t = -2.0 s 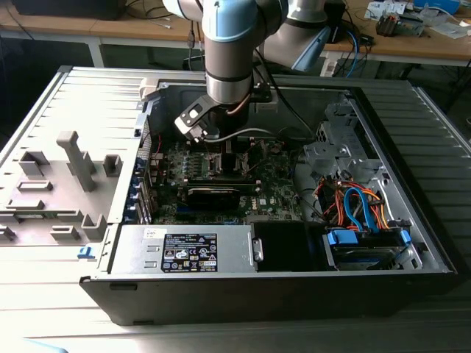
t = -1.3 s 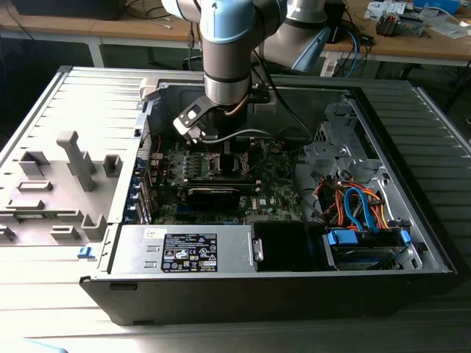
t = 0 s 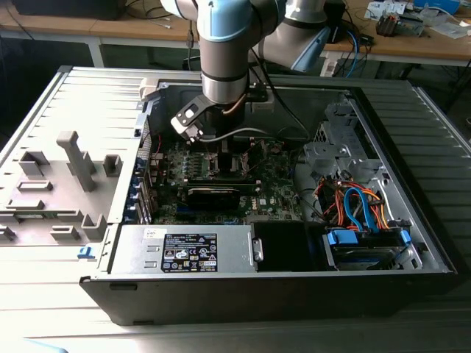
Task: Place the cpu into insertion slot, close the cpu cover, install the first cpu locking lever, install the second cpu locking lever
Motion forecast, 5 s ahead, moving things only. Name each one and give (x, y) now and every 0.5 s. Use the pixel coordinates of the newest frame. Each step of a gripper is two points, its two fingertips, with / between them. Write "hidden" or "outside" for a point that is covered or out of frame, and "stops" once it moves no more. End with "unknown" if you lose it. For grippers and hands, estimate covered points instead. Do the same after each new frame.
gripper: (225, 173)/(225, 156) (225, 173)/(225, 156) (225, 170)/(225, 153) (225, 167)/(225, 153) (227, 163)/(226, 158) (227, 160)/(227, 160) stops

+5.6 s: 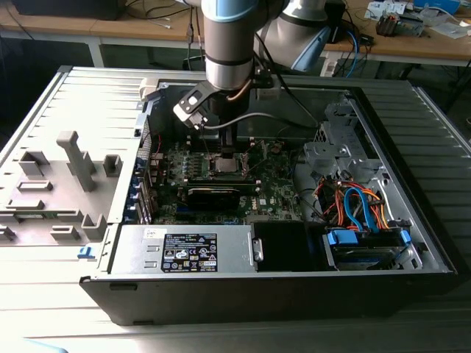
gripper: (228, 157)/(228, 157) (228, 156)/(228, 156) (228, 155)/(228, 155) (228, 154)/(228, 154) (228, 153)/(228, 153) (228, 152)/(228, 152) (228, 152)/(228, 152) (228, 151)/(228, 151) (228, 150)/(228, 150) stops

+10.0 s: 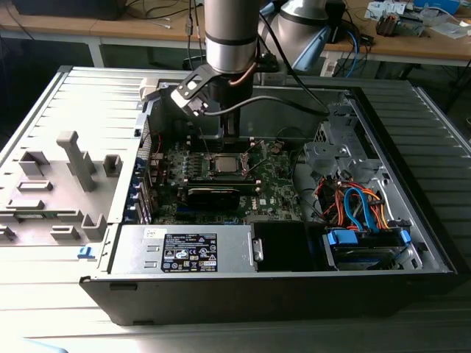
gripper: (229, 149)/(229, 149) (231, 149)/(231, 149) (231, 149)/(231, 149) (232, 149)/(232, 149) (233, 149)/(233, 148) (233, 149)/(233, 148) (234, 148)/(234, 148) (235, 148)/(235, 148) (236, 148)/(236, 148) (239, 148)/(239, 148) (243, 148)/(243, 148)

